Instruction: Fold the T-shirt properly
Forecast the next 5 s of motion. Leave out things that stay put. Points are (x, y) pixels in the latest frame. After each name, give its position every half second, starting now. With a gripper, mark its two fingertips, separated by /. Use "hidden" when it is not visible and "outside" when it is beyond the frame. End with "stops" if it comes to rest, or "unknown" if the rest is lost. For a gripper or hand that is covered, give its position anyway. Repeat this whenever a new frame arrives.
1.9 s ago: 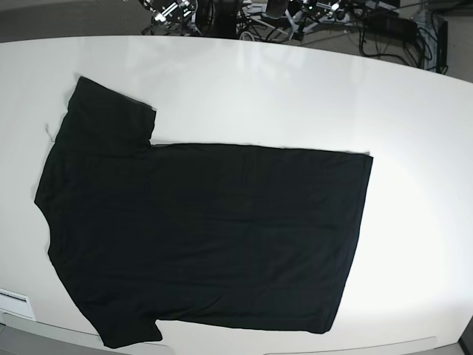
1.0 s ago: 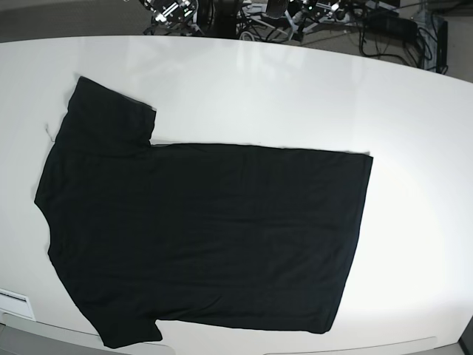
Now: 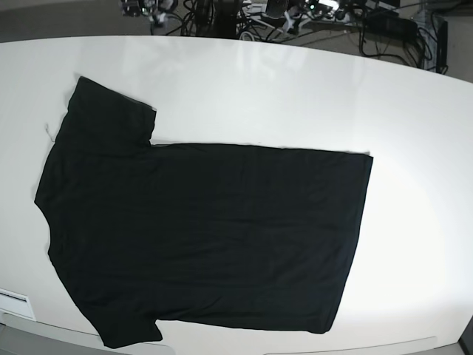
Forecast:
black T-shirt: (189, 224) (189, 224) (189, 224) (189, 224) (189, 224) (189, 224) (188, 225) (187, 226) (191, 217) (195, 186) (198, 154)
robot's left gripper: (278, 1)/(278, 1) outside (349, 5)/(348, 4) (379, 76)/(378, 76) (372, 128)/(372, 128) (367, 144)/(369, 118) (336, 160)/(339, 142) (334, 156)/(334, 155) (347, 151)/(347, 150) (367, 140)/(367, 138) (372, 85)/(372, 84)
robot's right gripper: outside outside outside (114, 8)/(113, 8) (130, 92)/(129, 93) (127, 87)/(126, 88) (128, 87)/(123, 91) (123, 93)/(104, 110) (97, 104)/(95, 105) (85, 44)/(84, 44) (78, 13)/(77, 13)

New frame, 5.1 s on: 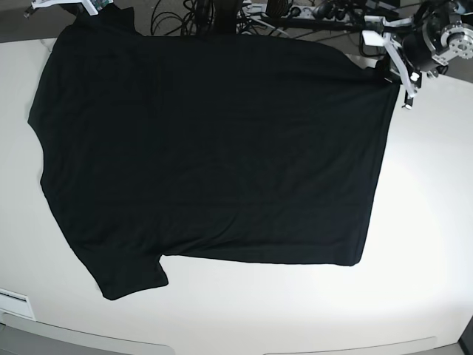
black T-shirt: (199, 147) (198, 168) (197, 184) (197, 185) (196, 186) (195, 187) (196, 188) (194, 185) (182, 165) (183, 161) (187, 160)
robot's left gripper: (372, 74)/(372, 72) (368, 137)/(369, 135) (357, 185)/(357, 183) (345, 178)/(345, 176) (345, 178)/(345, 176) (357, 236)/(347, 219) (329, 206)/(329, 205) (320, 178)/(320, 177) (338, 113)/(337, 113) (335, 164)/(334, 163) (313, 180)/(313, 179)
robot's right gripper: (78, 12)/(76, 13) (89, 88)/(88, 89) (81, 146)/(79, 147) (90, 175)/(89, 176) (85, 195)/(84, 196) (74, 205)/(50, 217) (93, 180)/(92, 181) (99, 136)/(98, 137) (99, 92)/(98, 93) (99, 92)/(98, 93) (108, 97)/(107, 98)

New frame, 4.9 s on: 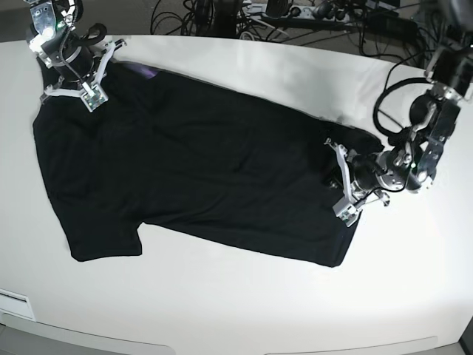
black T-shirt: (186, 161) (190, 154) (193, 146) (194, 138) (193, 128) (193, 122) stops
robot's left gripper: (319, 184)/(319, 184) (309, 162)/(308, 161) (326, 119)/(325, 118) (326, 111)/(326, 111) (321, 93)/(321, 92) (320, 89)/(319, 88) (323, 100)/(323, 99) (376, 215)/(361, 200) (412, 213)/(401, 218) (363, 208)/(351, 213) (334, 202)/(333, 203)
robot's right gripper: (106, 96)/(105, 97) (108, 97)/(107, 98) (97, 94)/(96, 95) (93, 75)/(92, 75) (95, 63)/(94, 64) (92, 62)/(91, 62) (82, 80)/(81, 81) (84, 81)/(78, 84) (88, 83)/(69, 91) (87, 84)/(68, 92) (78, 127)/(57, 133)

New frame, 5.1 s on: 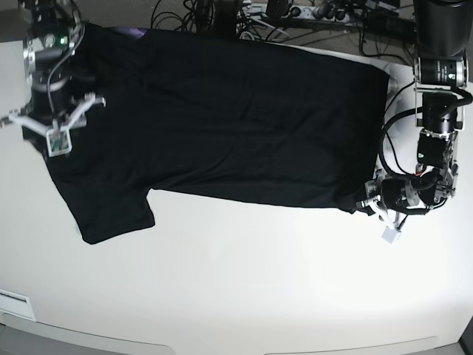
black T-shirt: (194, 121) (194, 121) (194, 121) (196, 119) (199, 115) (201, 105) (204, 96) (205, 92) (207, 90) (214, 87) (216, 89)
robot's left gripper: (334, 201)/(333, 202) (334, 199)/(333, 199) (334, 199)/(333, 199) (332, 201)/(331, 201) (310, 202)/(309, 202) (315, 152)/(314, 151) (345, 150)/(344, 148) (351, 150)/(350, 148) (359, 149)/(359, 148) (373, 150)/(372, 149) (372, 155)/(371, 154)
robot's right gripper: (72, 157)/(51, 161) (59, 222)/(46, 217) (79, 219)/(72, 212) (86, 232)/(85, 232) (104, 171)/(102, 172) (65, 133)/(64, 134) (57, 127)/(55, 128) (56, 123)/(54, 124) (56, 120)/(55, 121) (60, 121)/(58, 122) (80, 109)/(78, 110)

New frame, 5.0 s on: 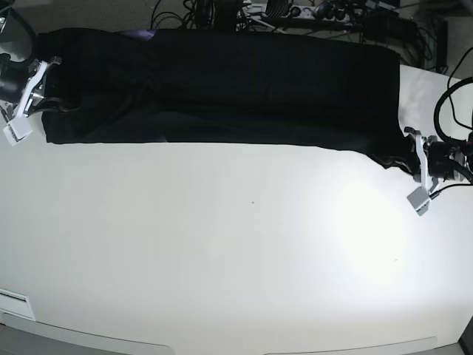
black T-shirt: (216, 89) (214, 85) (214, 84) (214, 84) (214, 84) (214, 86) (197, 98) (164, 110) (153, 109) stops
robot's left gripper: (372, 155)/(371, 154) (361, 127)/(361, 125) (371, 127)/(371, 126) (373, 117)/(364, 98) (374, 121)/(365, 102) (401, 187)/(387, 172) (392, 185)/(378, 173) (391, 180)/(377, 168) (382, 158)/(366, 151) (340, 121)/(321, 115) (335, 122)/(314, 122)
robot's right gripper: (80, 109)/(78, 110) (81, 99)/(80, 101) (79, 100)/(77, 102) (77, 92)/(59, 110) (88, 110)/(87, 111) (106, 112)/(105, 112) (121, 110)/(120, 110) (52, 123)/(51, 122) (51, 162)/(32, 155) (57, 157)/(38, 152) (59, 156)/(39, 151)

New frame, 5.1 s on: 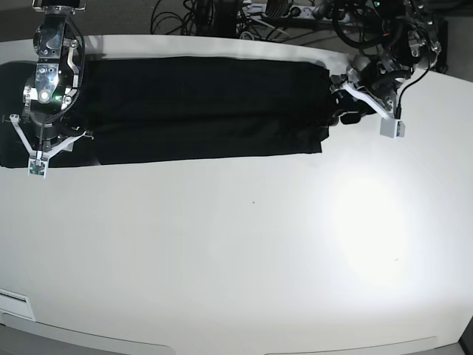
black T-shirt: (153, 109) (153, 109) (153, 109) (152, 109) (169, 123) (191, 129) (197, 132) (180, 133) (167, 132) stops
robot's left gripper: (341, 126)/(319, 126) (363, 121)/(340, 126) (333, 118)/(310, 122) (306, 117)/(289, 119) (319, 150)/(316, 150) (362, 155)/(359, 154) (345, 162)/(342, 161) (273, 155)/(271, 152) (224, 154)/(223, 152) (226, 163)/(219, 147) (227, 157)/(227, 157)
robot's right gripper: (59, 156)/(39, 151) (57, 157)/(37, 153) (57, 159)/(37, 155) (57, 159)/(37, 155) (63, 170)/(45, 169) (103, 155)/(102, 155) (102, 134)/(101, 134) (103, 134)/(102, 134) (104, 134)/(103, 134) (107, 132)/(99, 134) (107, 132)/(98, 134)

